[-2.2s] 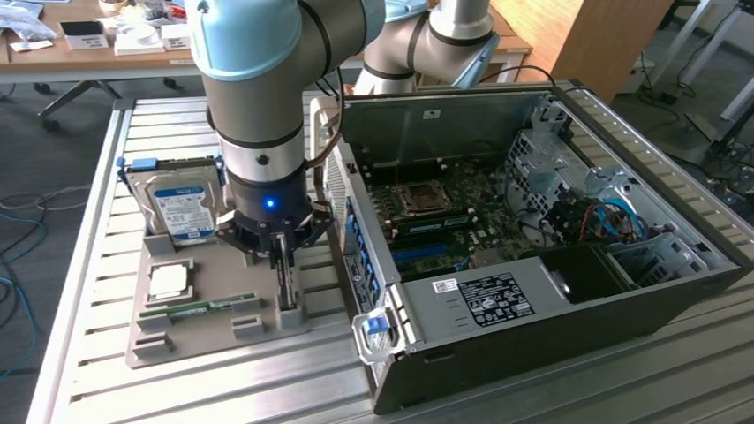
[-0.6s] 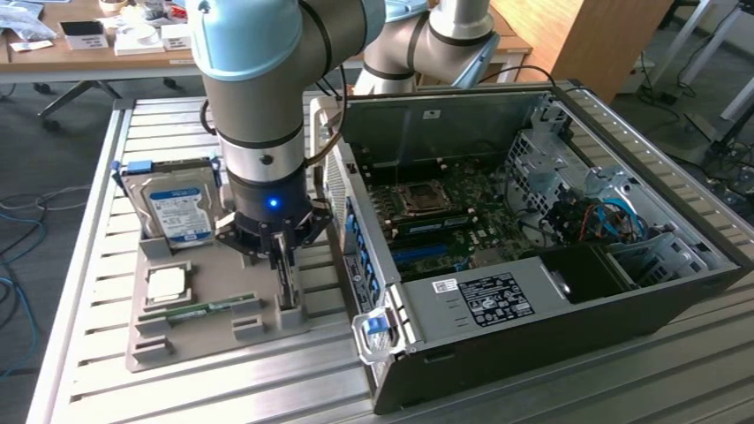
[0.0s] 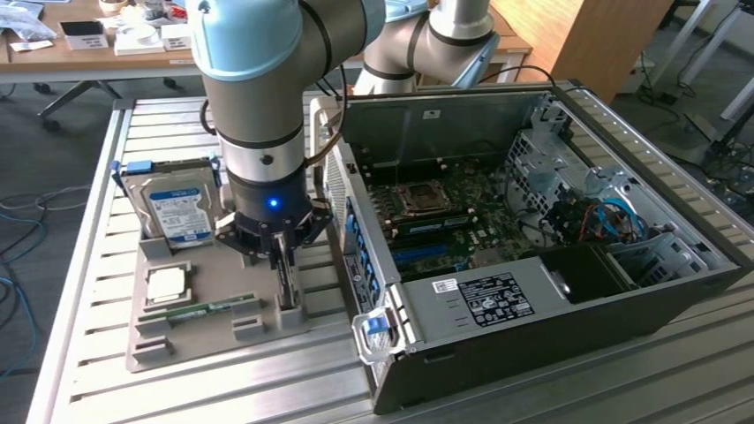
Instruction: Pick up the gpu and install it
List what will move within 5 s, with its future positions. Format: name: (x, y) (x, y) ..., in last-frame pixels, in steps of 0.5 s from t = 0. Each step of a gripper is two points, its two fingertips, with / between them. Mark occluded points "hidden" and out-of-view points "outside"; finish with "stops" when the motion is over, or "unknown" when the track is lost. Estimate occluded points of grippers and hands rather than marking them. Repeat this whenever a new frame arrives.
graphics card: (283, 264) (283, 264) (283, 262) (283, 259) (282, 252) (281, 243) (280, 235) (280, 230) (279, 225) (278, 219) (278, 212)
gripper: (287, 260)/(274, 263) (287, 260)/(274, 263) (287, 260)/(274, 263) (287, 256)/(274, 259) (286, 250)/(273, 253) (286, 241)/(272, 244) (285, 232)/(270, 234) (284, 227)/(270, 229) (284, 227)/(270, 229) (284, 224)/(269, 226) (283, 216)/(268, 219)

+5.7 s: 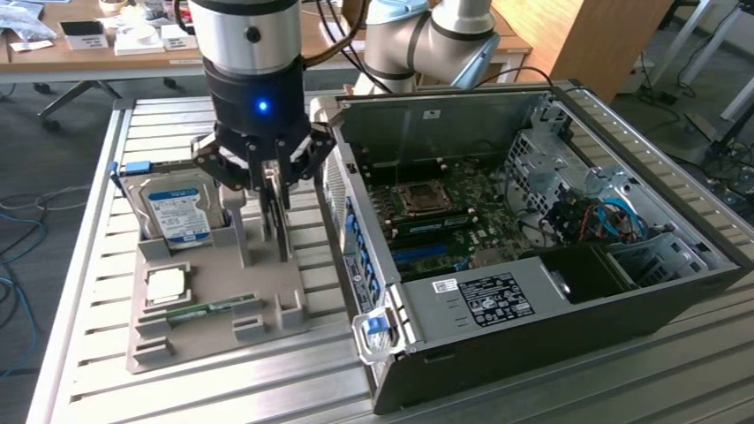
graphics card: (277, 204) (276, 197) (276, 193) (276, 191) (274, 183) (273, 174) (272, 163) (271, 155) (270, 150) stops
gripper: (282, 204)/(266, 206) (281, 197)/(265, 199) (281, 191)/(265, 193) (281, 191)/(265, 193) (281, 189)/(264, 191) (280, 178)/(263, 180) (279, 167)/(262, 169) (278, 157)/(260, 159) (277, 152)/(260, 154) stops

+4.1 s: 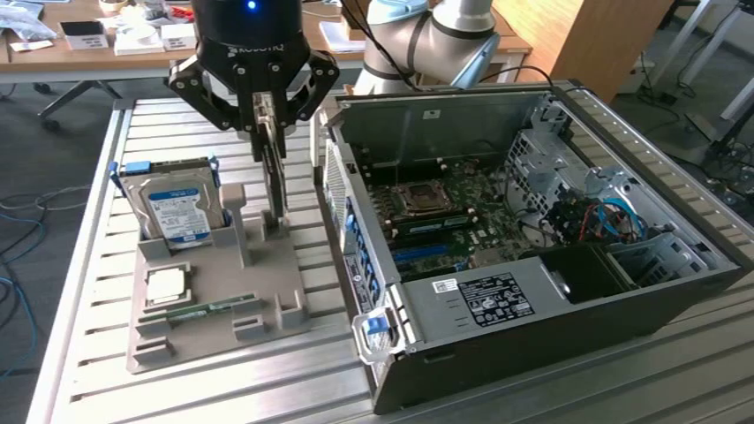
graphics card: (270, 150) (270, 149) (271, 148) (273, 147) (275, 147) (278, 146) (282, 145) (287, 144) (292, 143) (297, 143) (304, 142)
gripper: (277, 152)/(260, 154) (277, 152)/(260, 154) (277, 151)/(259, 153) (277, 150)/(259, 153) (279, 150)/(261, 152) (283, 150)/(265, 152) (287, 149)/(270, 152) (292, 149)/(274, 151) (296, 149)/(279, 151) (301, 148)/(284, 150) (306, 148)/(289, 150)

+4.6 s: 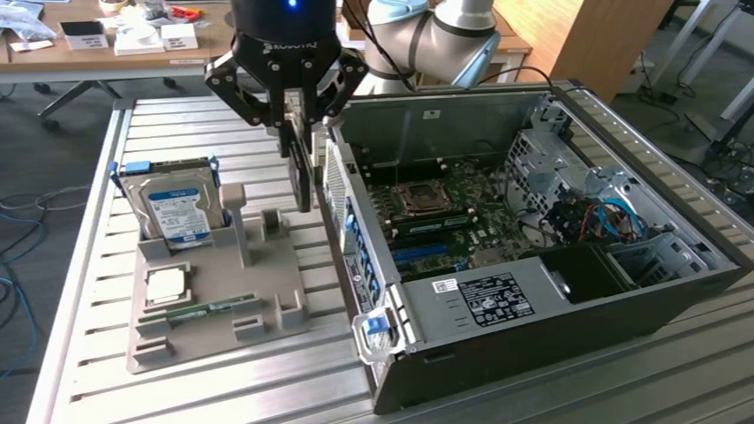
graphics card: (298, 143) (305, 142) (313, 141) (320, 140) (329, 139) (339, 137) (350, 136) (362, 135) (376, 134) (388, 133) (401, 131)
gripper: (302, 148)/(285, 150) (307, 148)/(290, 150) (313, 147)/(296, 149) (321, 146)/(304, 148) (330, 145)/(313, 147) (339, 144)/(322, 146) (348, 143)/(332, 145) (361, 142)/(345, 144) (375, 140)/(359, 142) (389, 139)/(374, 141) (401, 137)/(386, 139)

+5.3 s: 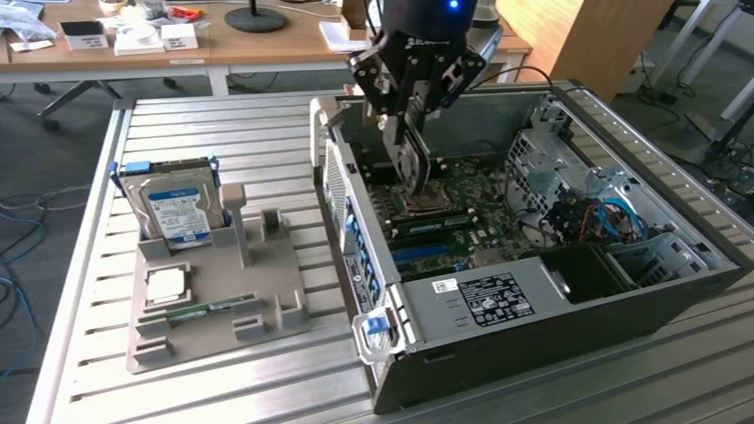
graphics card: (408, 130) (421, 128) (434, 126) (448, 125) (461, 123) (474, 122) (488, 120) (501, 119) (514, 117) (526, 115) (537, 114)
gripper: (408, 137)/(393, 138) (421, 135)/(407, 137) (435, 134)/(421, 135) (451, 132)/(437, 134) (467, 131)/(454, 132) (483, 129)/(470, 131) (497, 128)/(485, 129) (511, 127)/(499, 128) (525, 125)/(513, 127) (538, 124)/(526, 126) (548, 123)/(537, 125)

